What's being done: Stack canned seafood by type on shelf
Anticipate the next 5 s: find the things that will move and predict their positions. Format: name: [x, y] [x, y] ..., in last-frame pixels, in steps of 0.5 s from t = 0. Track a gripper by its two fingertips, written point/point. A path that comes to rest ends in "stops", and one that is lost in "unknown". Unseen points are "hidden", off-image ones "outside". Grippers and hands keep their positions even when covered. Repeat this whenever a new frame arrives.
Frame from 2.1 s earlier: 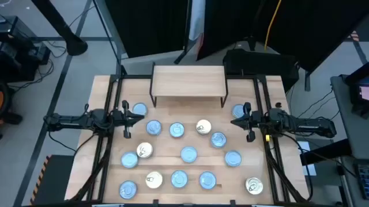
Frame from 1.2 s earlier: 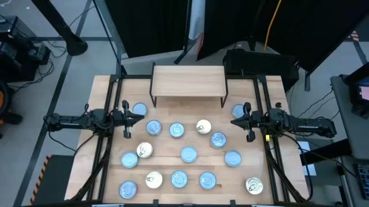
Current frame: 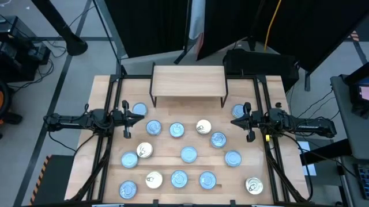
robot's left gripper: [145, 117]/[145, 118] [144, 116]/[144, 117] [125, 99]/[126, 100] [130, 88]/[130, 89] [149, 116]/[148, 118] [149, 114]/[149, 115] [151, 119]/[151, 120] [142, 114]/[142, 114] [139, 116]/[140, 117] [136, 115]/[136, 115] [138, 115]/[138, 115]
robot's right gripper: [230, 122]/[230, 122] [230, 122]/[230, 122] [230, 122]/[230, 122] [230, 121]/[230, 121] [230, 121]/[230, 121] [244, 104]/[244, 104] [227, 121]/[227, 121] [229, 131]/[229, 131] stops

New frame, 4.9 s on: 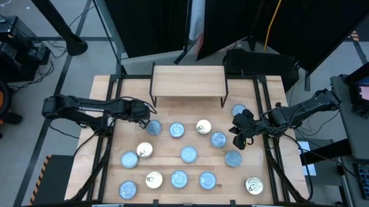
robot's left gripper: [138, 115]/[138, 115] [137, 114]/[137, 114] [137, 114]/[137, 114] [138, 117]/[138, 117] [135, 124]/[135, 124] [142, 127]/[142, 127] [140, 115]/[139, 125] [140, 111]/[135, 122] [141, 108]/[136, 118] [138, 116]/[136, 120] [150, 118]/[148, 124]
robot's right gripper: [229, 131]/[229, 131] [229, 131]/[229, 131] [229, 131]/[229, 131] [229, 131]/[229, 131] [229, 131]/[229, 131] [229, 131]/[229, 131] [229, 131]/[229, 131] [229, 131]/[229, 131] [229, 134]/[229, 134] [228, 133]/[228, 133] [204, 131]/[204, 130]

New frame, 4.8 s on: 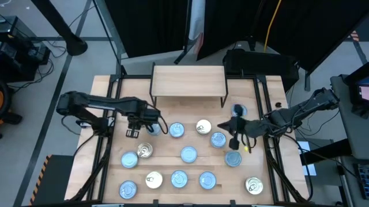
blue seafood can: hidden [161, 105] [159, 111] [159, 118] [162, 121] [168, 116] [190, 96] [217, 73] [210, 74] [211, 76] [212, 77]
robot's left gripper: [138, 120]/[137, 125] [161, 105]/[161, 111] [157, 113]/[156, 117] [160, 117]/[159, 120] [163, 115]/[163, 120] [166, 100]/[166, 110] [142, 83]/[145, 98] [157, 103]/[161, 116] stops
robot's right gripper: [217, 127]/[217, 127] [188, 127]/[188, 125] [170, 130]/[167, 133] [167, 117]/[163, 120] [166, 120]/[164, 122] [169, 123]/[167, 124] [192, 96]/[192, 93] [217, 80]/[219, 75] [211, 79]/[212, 75] [213, 84]/[214, 78] [215, 85]/[217, 76]

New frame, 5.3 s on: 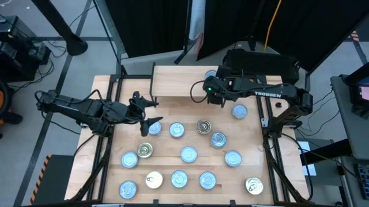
robot's right gripper: [213, 86]/[216, 77] [214, 95]/[216, 89] [236, 116]/[236, 116] [241, 118]/[241, 118] [242, 115]/[242, 115] [241, 117]/[241, 117] [240, 118]/[240, 118] [240, 120]/[240, 120] [241, 121]/[241, 121] [242, 130]/[242, 130] [232, 114]/[232, 113]

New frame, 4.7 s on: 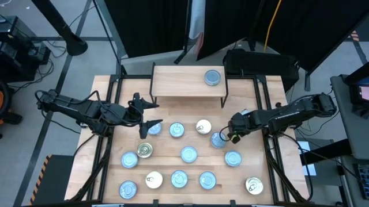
blue seafood can: [244, 117] hidden hidden hidden hidden hidden [246, 121] [232, 105] [215, 86] [208, 73] [210, 72]
robot's right gripper: [239, 131]/[239, 131] [236, 110]/[238, 107] [243, 121]/[240, 111] [249, 115]/[244, 105] [249, 112]/[242, 104] [250, 111]/[246, 105] [248, 122]/[248, 117] [208, 136]/[207, 131] [197, 88]/[198, 82] [211, 63]/[214, 60] [210, 70]/[213, 68]

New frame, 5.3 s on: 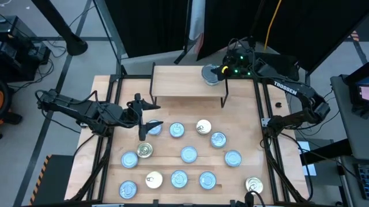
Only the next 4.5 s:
robot's left gripper: [161, 108]/[164, 122] [161, 108]/[164, 122] [161, 108]/[164, 122] [161, 108]/[164, 122] [166, 112]/[168, 126] [169, 133]/[169, 148] [169, 153]/[168, 167] [173, 149]/[173, 163] [184, 148]/[185, 162] [197, 155]/[195, 169]
robot's right gripper: [211, 71]/[213, 70] [212, 71]/[216, 69] [212, 71]/[219, 67] [212, 70]/[220, 64] [233, 96]/[237, 89] [229, 136]/[230, 132] [230, 151]/[230, 151] [230, 153]/[230, 153] [233, 150]/[233, 150] [234, 149]/[234, 149]

